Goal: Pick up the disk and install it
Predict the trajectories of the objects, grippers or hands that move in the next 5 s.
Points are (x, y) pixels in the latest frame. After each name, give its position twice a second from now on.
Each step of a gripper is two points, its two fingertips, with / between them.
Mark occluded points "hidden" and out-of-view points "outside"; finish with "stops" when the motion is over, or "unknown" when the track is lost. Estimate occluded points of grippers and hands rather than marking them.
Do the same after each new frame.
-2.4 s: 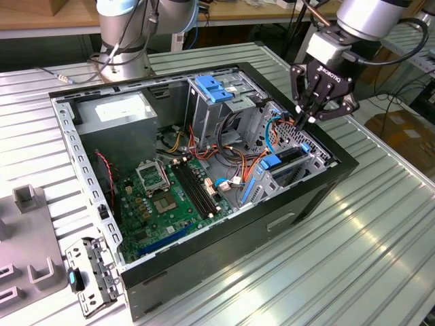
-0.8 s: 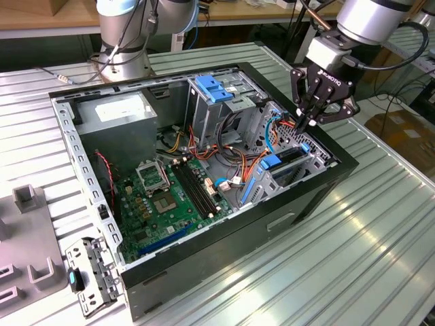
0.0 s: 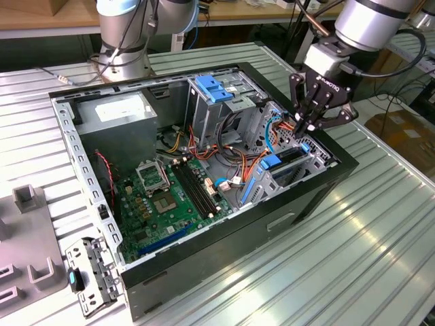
black power cable connector: (296, 132) (295, 135) (294, 138) (293, 140) (292, 142) stops
gripper: (299, 131)/(302, 133) (296, 133)/(299, 136) (293, 136)/(296, 138) (295, 141)/(298, 143) (294, 142)/(297, 145) stops

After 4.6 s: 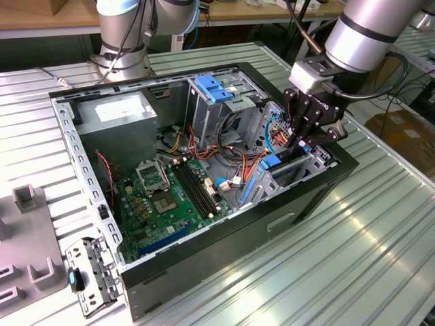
gripper: (291, 146)/(294, 148) (292, 142)/(297, 146) (294, 140)/(297, 144) (296, 142)/(296, 142) (296, 142)/(296, 142) (296, 142)/(296, 142) (293, 143)/(293, 143) (289, 145)/(289, 145) (292, 138)/(293, 139) (297, 130)/(297, 130) (299, 124)/(299, 124)

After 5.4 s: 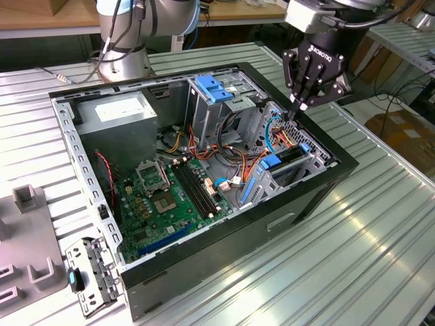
blue SATA cable connector: (285, 116) (285, 116) (285, 116) (285, 116) (285, 117) (285, 119) (285, 121) (284, 125) (282, 127) (277, 130) (274, 132)
gripper: (295, 117)/(295, 117) (288, 108)/(288, 109) (286, 110)/(287, 111) (283, 111)/(291, 116) (283, 113)/(291, 118) (286, 116)/(289, 118) (287, 118)/(290, 120) (287, 122)/(290, 124) (284, 125)/(286, 126) (277, 128)/(279, 130) (276, 128)/(279, 130)

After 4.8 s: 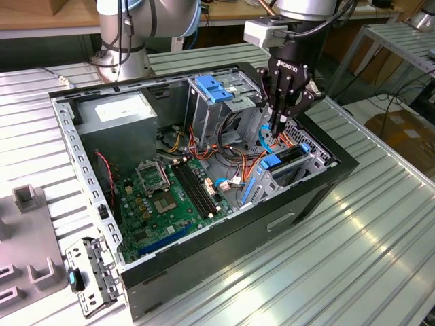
blue SATA cable connector: (275, 132) (274, 132) (274, 133) (276, 132) (278, 132) (281, 133) (283, 136) (284, 138) (285, 141) stops
gripper: (276, 128)/(279, 130) (276, 128)/(278, 130) (274, 130)/(277, 132) (278, 130)/(280, 131) (281, 129)/(283, 131) (282, 130)/(285, 132) (285, 133)/(287, 134) (287, 135)/(289, 137) (289, 138)/(291, 139) stops

